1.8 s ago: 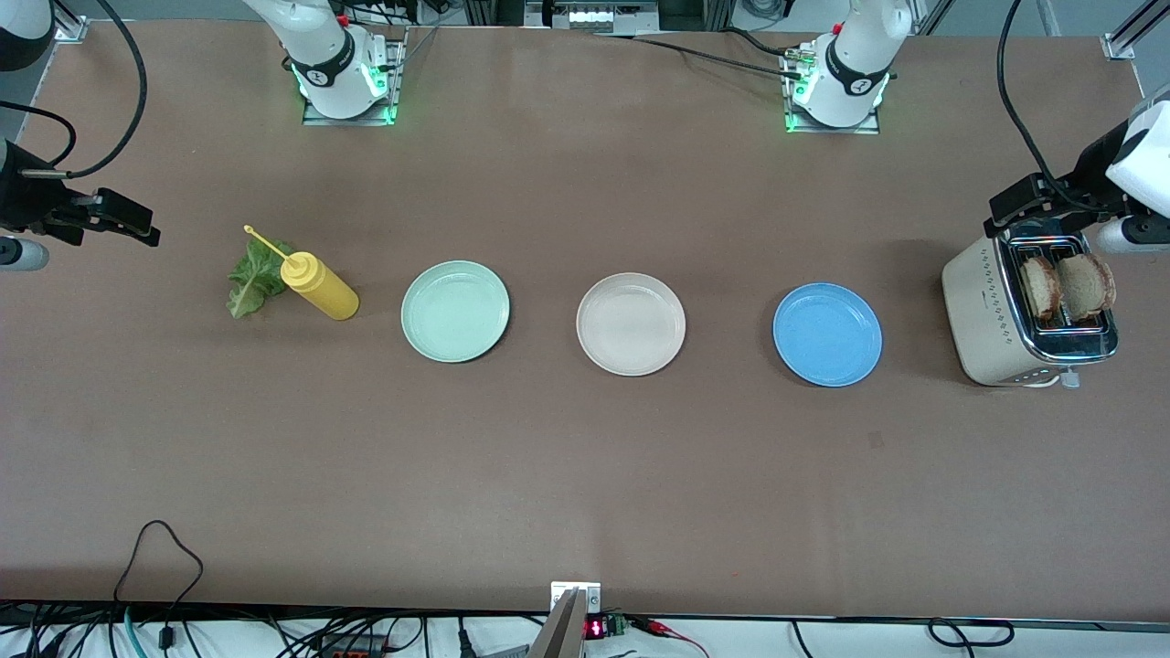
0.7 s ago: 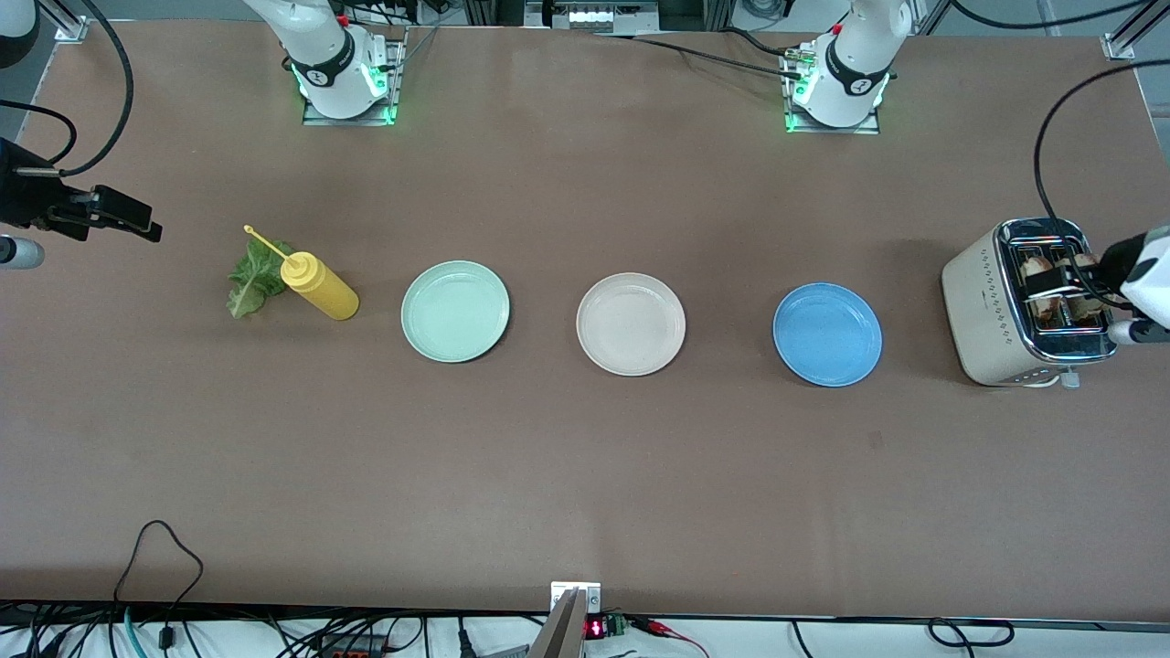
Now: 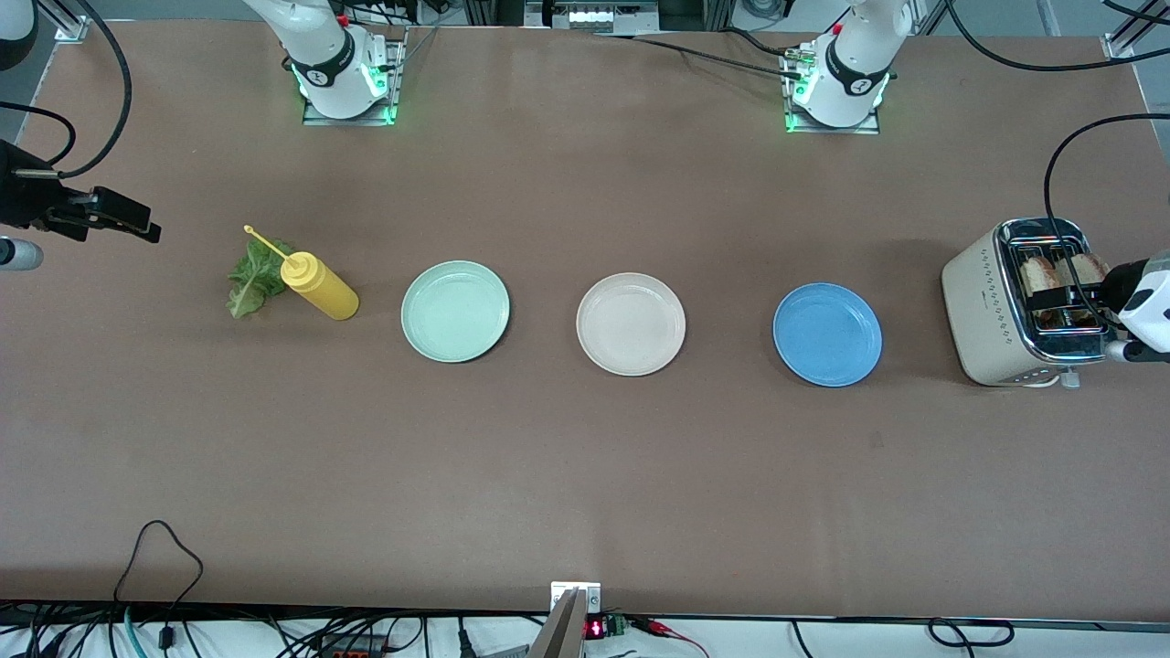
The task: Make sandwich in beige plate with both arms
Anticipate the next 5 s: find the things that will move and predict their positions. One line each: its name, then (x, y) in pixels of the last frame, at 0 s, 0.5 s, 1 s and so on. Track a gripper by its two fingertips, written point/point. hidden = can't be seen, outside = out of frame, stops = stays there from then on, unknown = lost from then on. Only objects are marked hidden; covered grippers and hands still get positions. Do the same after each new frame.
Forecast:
bread slice: (1042, 289) (1042, 289) (1042, 289) (1007, 275) (917, 265) (728, 296) (660, 312) (624, 314) stops
robot's left gripper: (1029, 304)/(1083, 302) (1025, 289)/(1056, 288) (1034, 289)/(1039, 289) (1073, 272)/(1079, 272) (931, 243)/(936, 245) (728, 290)/(732, 292) (648, 301)/(652, 302) (635, 308)/(638, 308) stops
robot's right gripper: (88, 235)/(155, 236) (88, 235)/(155, 236) (88, 235)/(155, 236) (89, 235)/(155, 236) (80, 233)/(146, 236) (79, 233)/(146, 236) (88, 239)/(153, 242) (114, 253)/(177, 254) (132, 262)/(192, 262) (148, 247)/(202, 242) (113, 254)/(158, 233)

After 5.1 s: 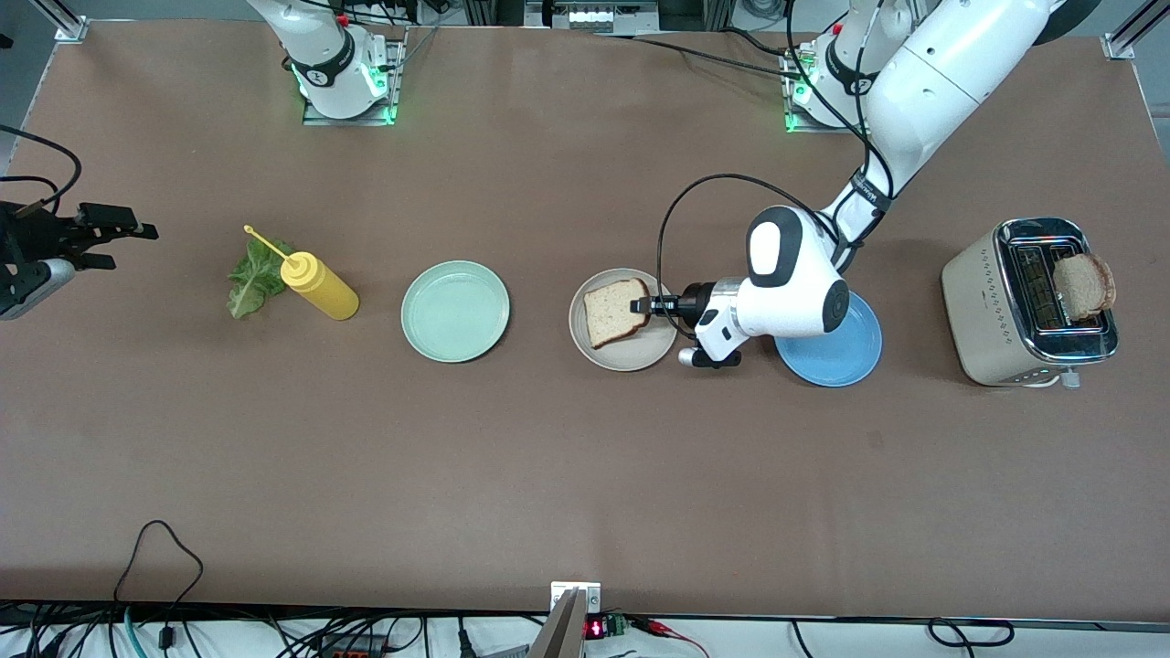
yellow squeeze bottle: (320, 285) (320, 285) (320, 285) (320, 285) (320, 285) (320, 285) (320, 286) (320, 288) (321, 295) (323, 300) (347, 302)
robot's left gripper: (630, 306)/(638, 306) (635, 320)/(666, 321) (672, 325)/(705, 329) (782, 340)/(821, 349) (856, 337)/(907, 353) (931, 341)/(998, 352) (1000, 285)/(1076, 287) (995, 266)/(1067, 266) (991, 245)/(1063, 245) stops
robot's right gripper: (115, 262)/(154, 234) (181, 282)/(199, 236) (232, 289)/(241, 240) (240, 285)/(248, 237) (266, 290)/(272, 243) (288, 309)/(296, 262) (300, 314)/(309, 268) (309, 320)/(319, 273) (318, 315)/(325, 281) (321, 312)/(326, 286) (327, 324)/(333, 299)

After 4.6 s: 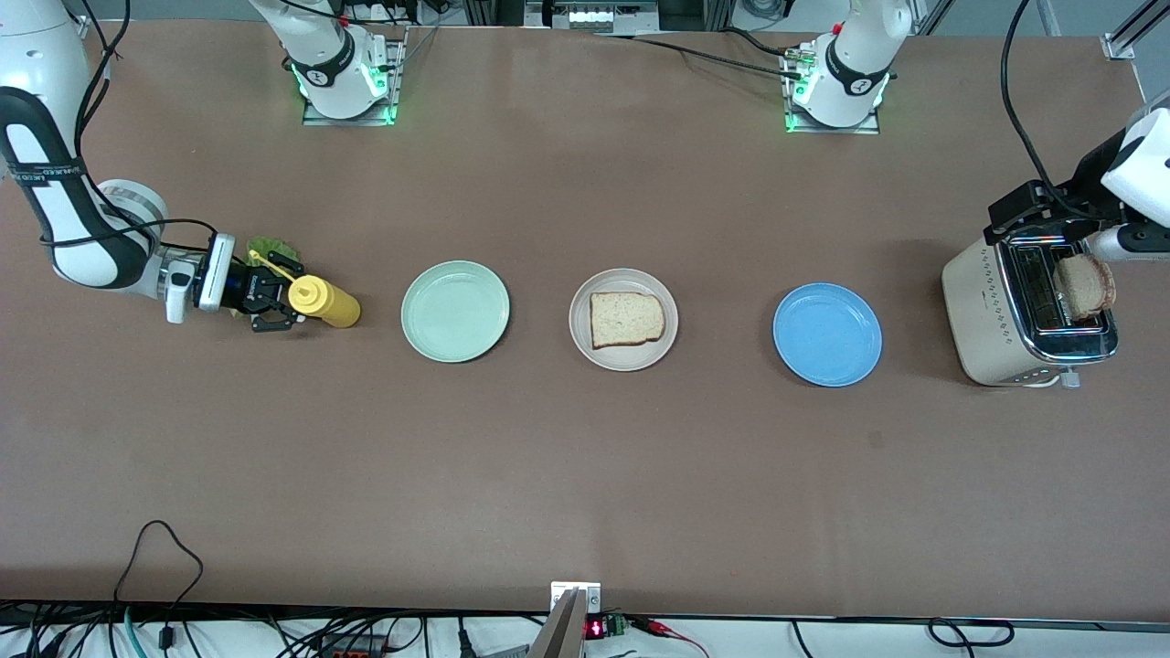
yellow squeeze bottle: (324, 302) (357, 302) (390, 302) (440, 290) (490, 274) (535, 263) (549, 277) (554, 297) (554, 298) (500, 285) (404, 261)
robot's right gripper: (322, 315)/(327, 289) (330, 326)/(337, 300) (373, 318)/(381, 291) (429, 303)/(440, 277) (468, 283)/(481, 259) (519, 269)/(530, 246) (537, 288)/(547, 266) (539, 305)/(548, 283) (539, 305)/(548, 283) (515, 300)/(528, 278) (375, 263)/(397, 241)

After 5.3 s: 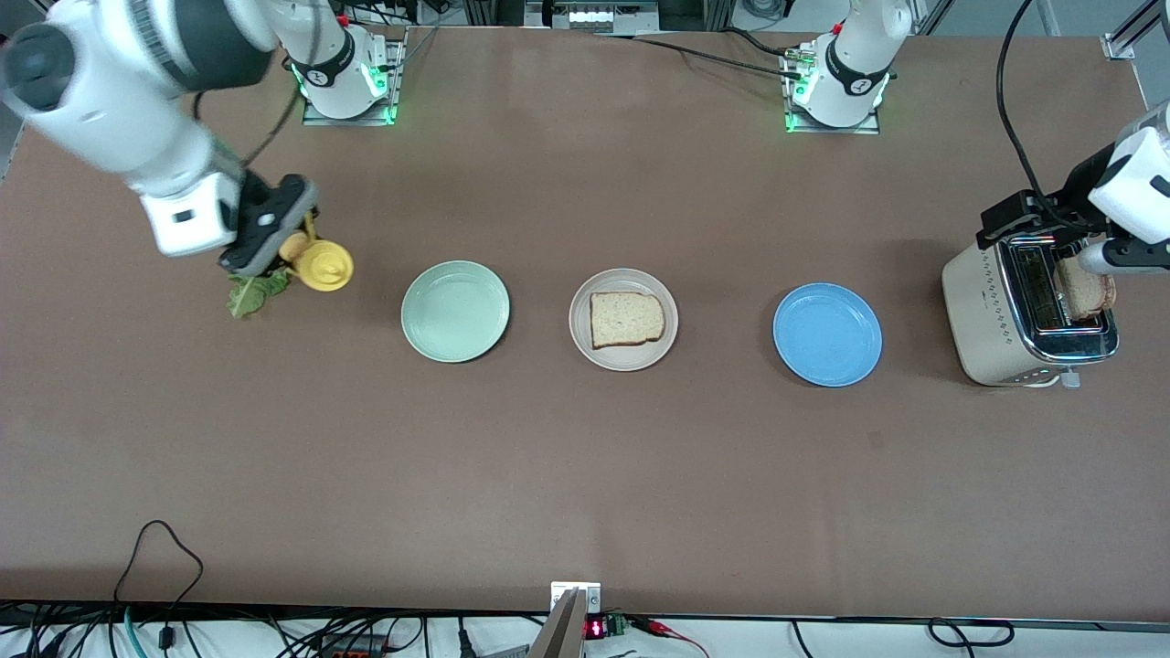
yellow squeeze bottle: (316, 261) (302, 272) (315, 280) (320, 283) (325, 287) stops
robot's right gripper: (297, 269)/(316, 243) (290, 287)/(301, 260) (308, 295)/(316, 269) (314, 301)/(320, 276) (324, 302)/(329, 278) (327, 304)/(331, 282) (325, 307)/(329, 286) (321, 315)/(329, 277) (309, 320)/(321, 274) (274, 312)/(288, 266) (201, 303)/(219, 256)

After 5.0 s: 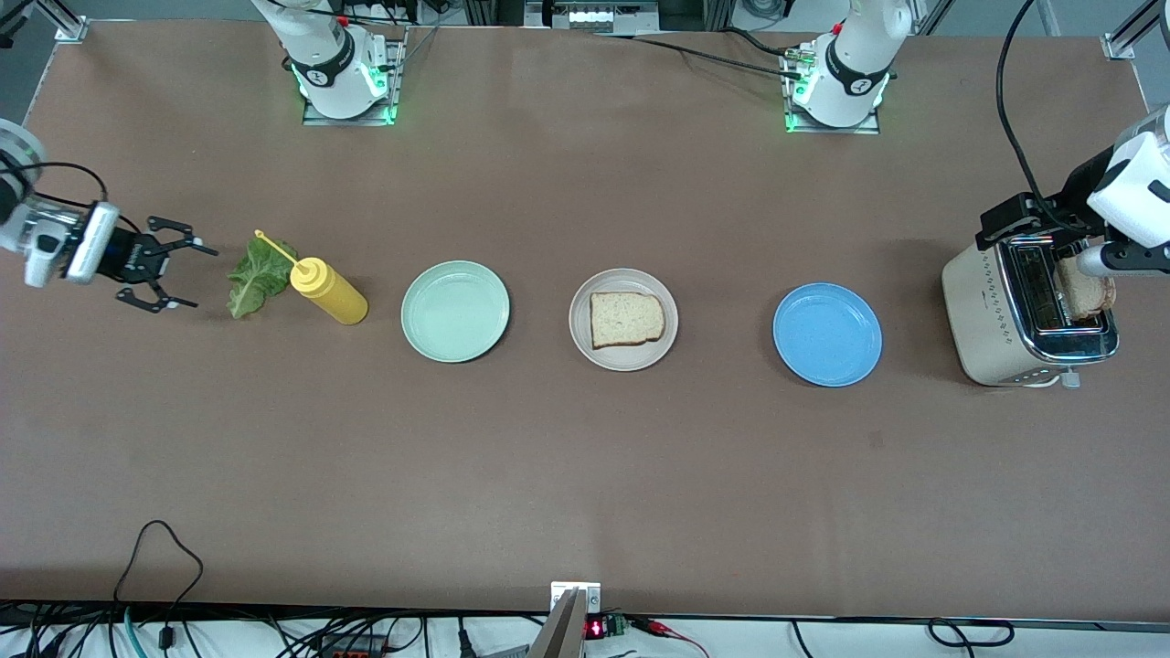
robot's right gripper: (201, 303)/(219, 256) (144, 290)/(167, 244) (116, 272)/(150, 242) (134, 272)/(177, 267) (173, 282)/(218, 288) (195, 292)/(238, 301) (218, 295)/(259, 309) (225, 297)/(267, 309) (222, 297)/(263, 308) (224, 293)/(258, 303) (244, 296)/(246, 297)

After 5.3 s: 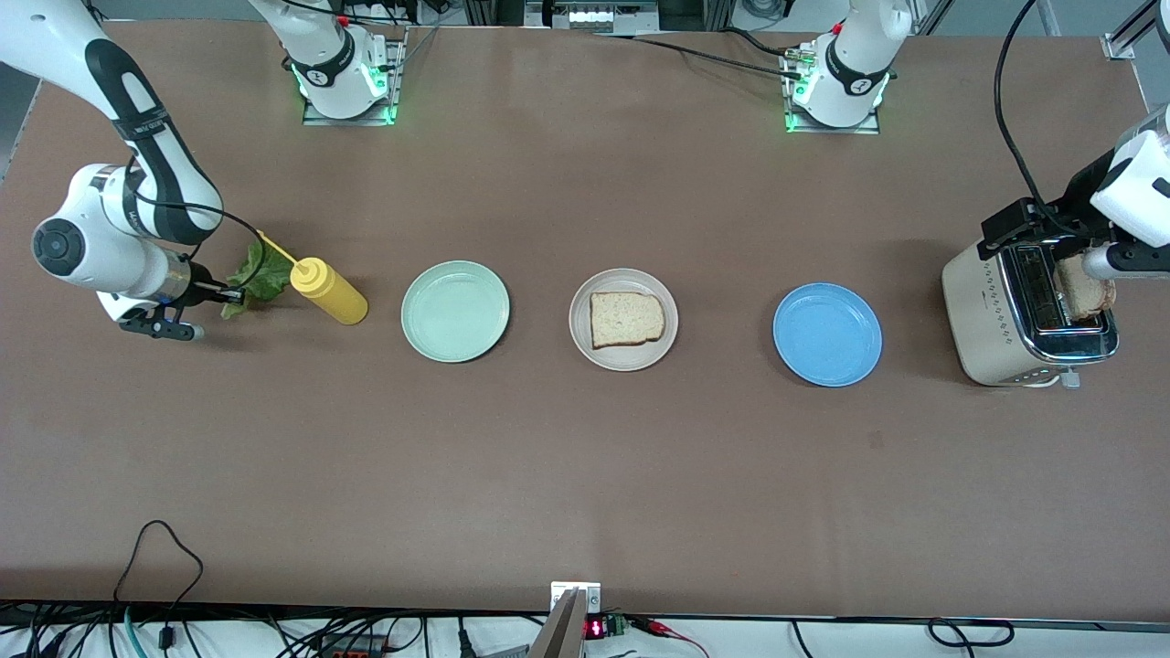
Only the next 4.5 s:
green lettuce leaf: (258, 276) (223, 253) (188, 230) (218, 217) (322, 215) (426, 214) (508, 244) (585, 276) (616, 303) (631, 315)
robot's right gripper: (235, 299)/(237, 299) (191, 300)/(193, 300) (140, 262)/(143, 262) (169, 244)/(172, 244) (262, 229)/(265, 230) (383, 231)/(385, 233) (481, 255)/(483, 257) (542, 280)/(543, 283) (573, 300)/(573, 302) (594, 310)/(595, 312)

